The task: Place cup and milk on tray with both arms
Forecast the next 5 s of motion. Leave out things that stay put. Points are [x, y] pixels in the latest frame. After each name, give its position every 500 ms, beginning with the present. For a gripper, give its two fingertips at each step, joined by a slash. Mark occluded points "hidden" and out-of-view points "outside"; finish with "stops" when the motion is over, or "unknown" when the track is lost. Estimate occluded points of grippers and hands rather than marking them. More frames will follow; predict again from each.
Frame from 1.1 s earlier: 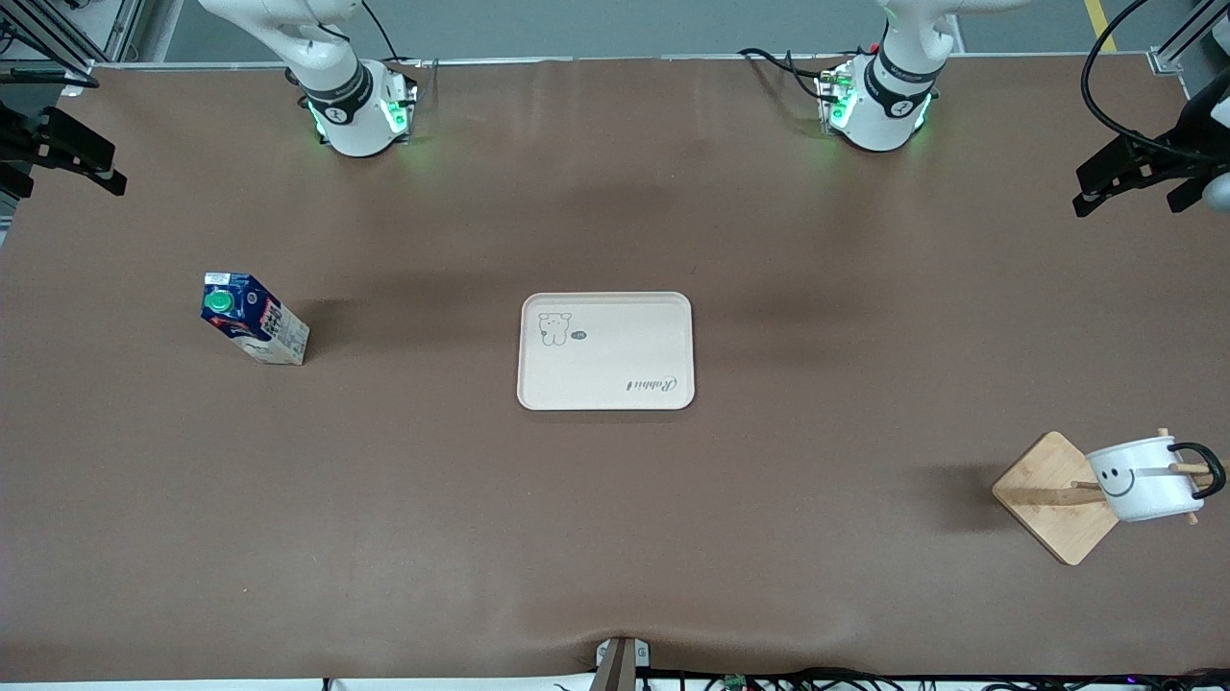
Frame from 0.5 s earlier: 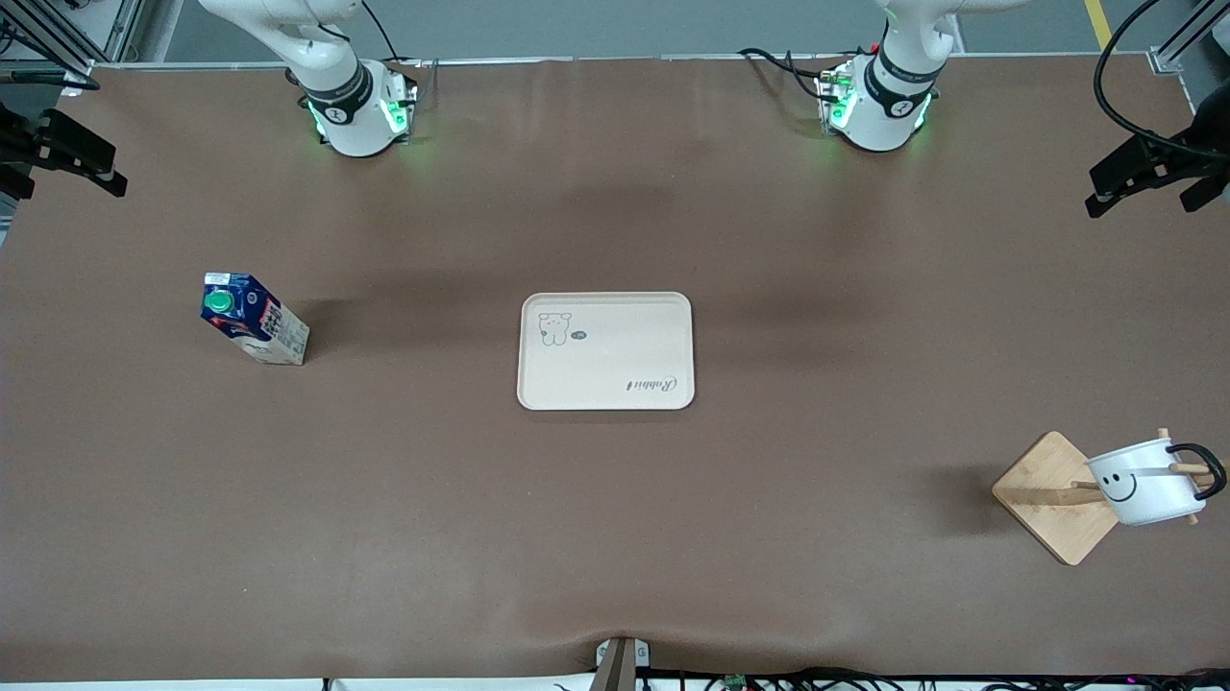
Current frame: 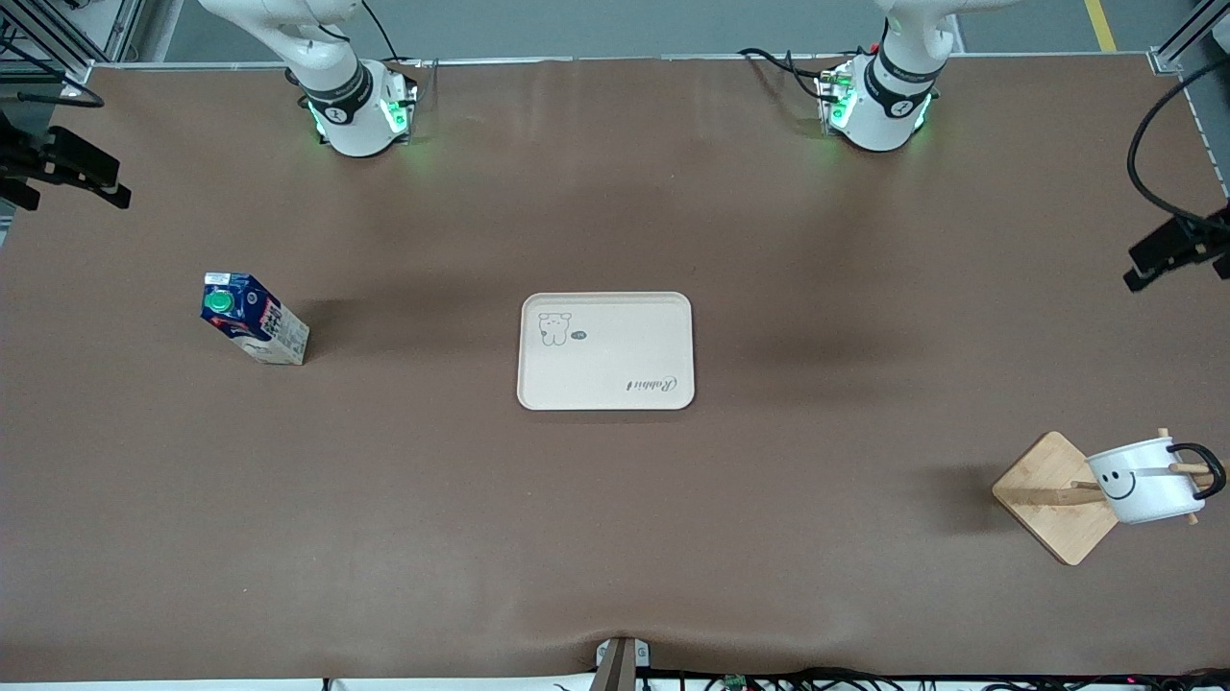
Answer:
blue and white milk carton: [254, 319] [254, 319] [254, 319] [254, 319] [263, 313] [274, 306] [285, 299] [402, 313] [537, 330] [542, 328] [547, 325]
white smiley cup: [1149, 480] [1149, 480] [1150, 477] [1151, 473] [1151, 478] [1150, 485] [1149, 491] [1135, 487] [1103, 475] [983, 441] [864, 406]
left gripper: [127, 205]/[117, 165] [165, 271]/[160, 249] [201, 298]/[198, 280] [235, 302]/[235, 282] [250, 298]/[250, 275] [259, 291]/[259, 266] [268, 284]/[268, 258] [400, 305]/[401, 276] [553, 332]/[554, 302] [562, 334]/[562, 303] [570, 335]/[569, 304]
right gripper: [1130, 290]/[1132, 253] [1117, 377]/[1112, 346] [1108, 424]/[1099, 397] [1099, 453]/[1088, 429] [1098, 465]/[1085, 440] [1099, 473]/[1085, 446] [1099, 482]/[1084, 452] [1086, 477]/[1072, 445] [1055, 464]/[1042, 432] [943, 432]/[927, 403] [831, 400]/[813, 375]

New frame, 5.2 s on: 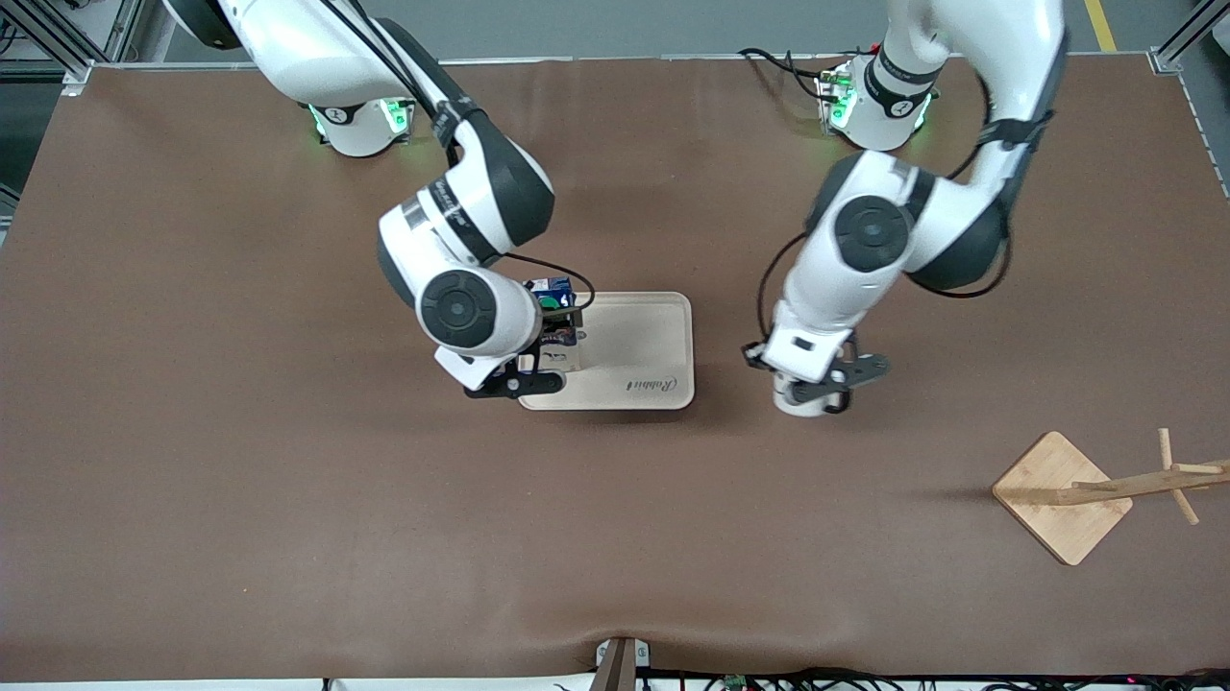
white smiley cup: [805, 390] [736, 362] [666, 335] [655, 326] stops
left gripper: [575, 336]/[573, 305] [407, 321]/[406, 292] [240, 306]/[238, 279] [156, 254]/[151, 223] [138, 225]/[130, 188] [141, 218]/[132, 177] [142, 215]/[133, 173] [141, 215]/[131, 171] [136, 215]/[127, 171] stops
right gripper: [776, 384]/[757, 361] [707, 370]/[694, 349] [637, 356]/[630, 336] [626, 353]/[620, 332] [642, 365]/[634, 346] [776, 370]/[768, 349] [948, 339]/[943, 311] [1045, 285]/[1044, 250] [1066, 250]/[1066, 211] [1061, 238]/[1061, 197] [1056, 236]/[1055, 194]

